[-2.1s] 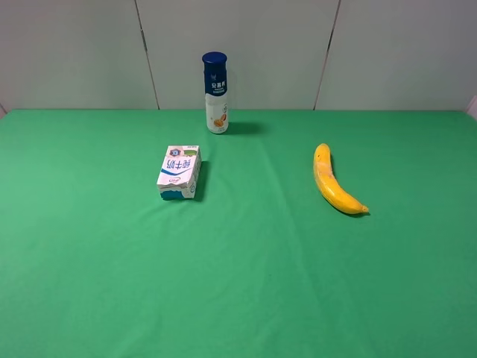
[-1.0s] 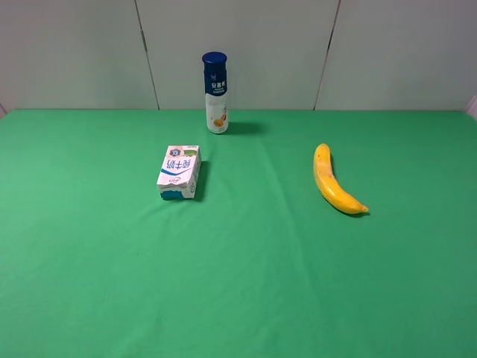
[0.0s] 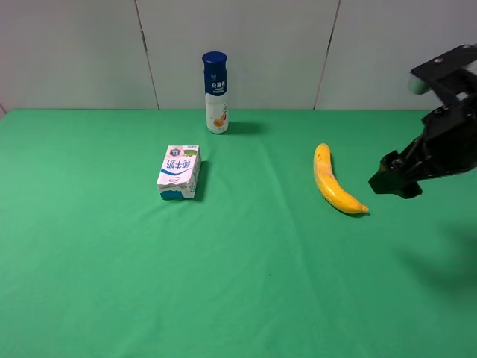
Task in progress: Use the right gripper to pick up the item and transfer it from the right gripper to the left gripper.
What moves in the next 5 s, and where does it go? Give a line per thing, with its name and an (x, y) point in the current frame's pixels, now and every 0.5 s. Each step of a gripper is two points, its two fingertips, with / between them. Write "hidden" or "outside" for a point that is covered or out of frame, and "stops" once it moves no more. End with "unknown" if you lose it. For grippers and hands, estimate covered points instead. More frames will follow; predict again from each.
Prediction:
yellow banana: (333, 185) (333, 185) (333, 185) (333, 185) (333, 185) (334, 185) (335, 187) (343, 175) (355, 155) (334, 164) (293, 161)
right gripper: (370, 184)/(397, 163) (339, 202)/(363, 180) (327, 213)/(353, 189) (322, 219)/(350, 194) (321, 219)/(348, 195) (322, 214)/(347, 195) (325, 207)/(344, 193) (335, 194)/(352, 182) (349, 177)/(365, 165) (334, 186)/(349, 173) (298, 190)/(313, 173)

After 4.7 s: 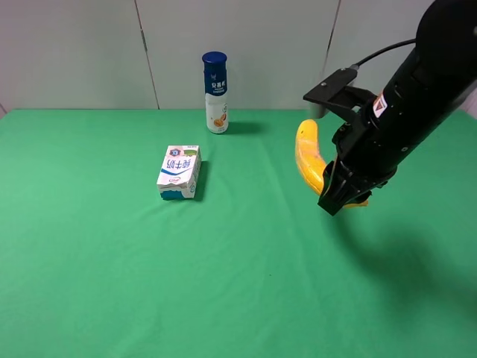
yellow banana: (319, 170) (272, 154) (255, 150) (251, 150) (251, 151) (251, 151) (248, 152) (247, 153) stops
left gripper: outside outside (31, 162)/(0, 213) (106, 123)/(70, 175) (168, 64)/(144, 127) (217, 65)/(193, 125) (241, 80)/(216, 137) (257, 93)/(234, 137) (248, 106)/(235, 124) stops
right gripper: (323, 192)/(338, 177) (279, 188)/(293, 169) (263, 189)/(277, 168) (261, 190)/(276, 168) (262, 190)/(276, 169) (261, 190)/(275, 169) (257, 191)/(272, 170) (256, 192)/(271, 171) (255, 193)/(271, 170) (251, 198)/(272, 166) (264, 194)/(294, 152)

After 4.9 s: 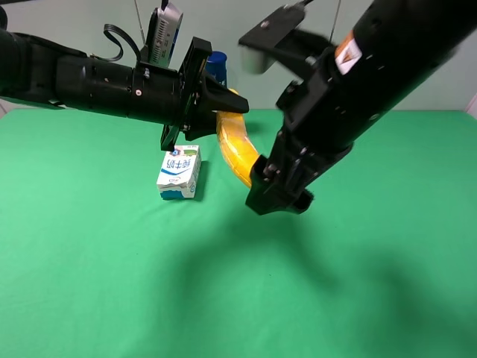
yellow banana: (247, 155) (252, 157) (251, 158) (251, 159) (247, 163) (245, 166) (202, 166) (136, 166) (84, 174) (67, 189) (83, 184)
left gripper: (248, 107)/(235, 124) (250, 106)/(237, 124) (252, 106)/(238, 124) (252, 106)/(238, 124) (251, 111)/(236, 129) (250, 114)/(236, 131) (213, 114)/(196, 130) (154, 114)/(135, 127) (108, 125)/(87, 135) (90, 148)/(69, 155) (105, 149)/(86, 155)
right gripper: (247, 203)/(273, 163) (351, 145)/(405, 96) outside outside outside outside outside outside outside outside outside

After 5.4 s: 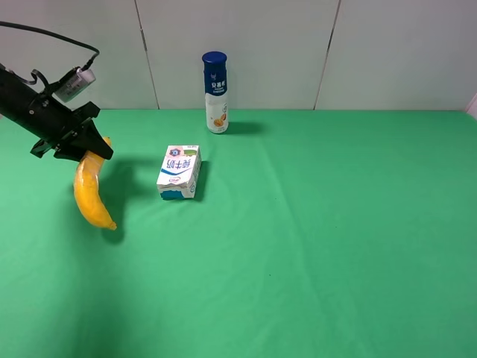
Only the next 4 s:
left gripper: (112, 154)/(92, 160) (115, 152)/(91, 162) (123, 148)/(88, 166) (110, 123)/(70, 142) (52, 59)/(22, 78) outside outside outside outside

